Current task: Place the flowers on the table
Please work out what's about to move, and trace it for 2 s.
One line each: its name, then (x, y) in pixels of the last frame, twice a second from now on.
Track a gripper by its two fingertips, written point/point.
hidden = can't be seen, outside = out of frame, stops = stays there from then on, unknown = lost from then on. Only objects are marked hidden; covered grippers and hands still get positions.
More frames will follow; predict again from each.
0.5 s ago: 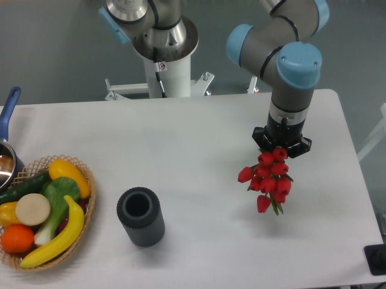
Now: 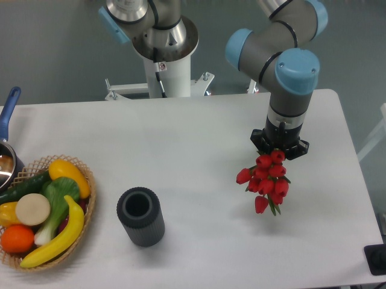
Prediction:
red tulip bouquet: (266, 179) (261, 182) (247, 184) (229, 179) (224, 172)
black robot gripper: (272, 161)/(283, 163) (268, 163)/(279, 166) (257, 163)/(279, 170) (252, 156)/(288, 167) (259, 150)/(296, 160)

